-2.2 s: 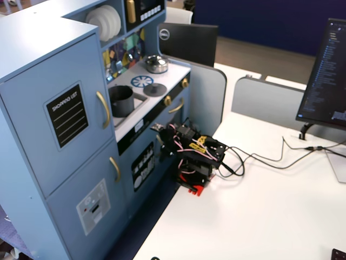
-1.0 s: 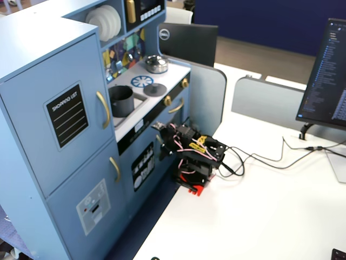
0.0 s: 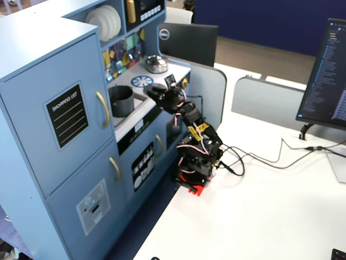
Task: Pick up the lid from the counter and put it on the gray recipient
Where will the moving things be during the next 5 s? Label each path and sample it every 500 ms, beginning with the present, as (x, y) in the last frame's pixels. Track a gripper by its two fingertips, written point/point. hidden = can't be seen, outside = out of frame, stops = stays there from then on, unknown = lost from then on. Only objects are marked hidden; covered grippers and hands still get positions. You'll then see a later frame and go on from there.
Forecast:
round gray lid: (155, 90) (155, 90) (155, 91) (155, 91) (154, 91) (154, 91) (153, 91) (152, 84) (141, 76) (129, 77) (123, 85)
black robot gripper: (144, 92)/(146, 89) (146, 88)/(152, 84) (149, 90)/(157, 87) (149, 91)/(158, 88) (149, 91)/(156, 87) (148, 91)/(155, 87) (149, 90)/(153, 87) (148, 83)/(151, 81) (138, 74)/(141, 72) (125, 75)/(128, 72) (118, 84)/(121, 81)

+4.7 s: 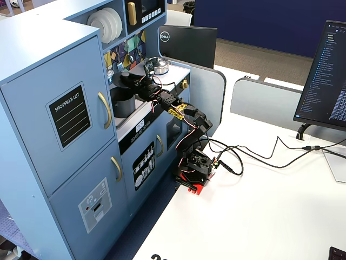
round gray lid: (124, 80) (122, 88) (122, 91) stops
black robot gripper: (120, 78)/(122, 75) (117, 88)/(119, 84) (117, 90)/(119, 87) (115, 93)/(119, 89) (114, 95)/(119, 88) (112, 96)/(118, 87) (138, 110)/(145, 104) (151, 129)/(155, 128) (155, 148)/(157, 147) (160, 158)/(161, 157) (162, 160)/(163, 159)

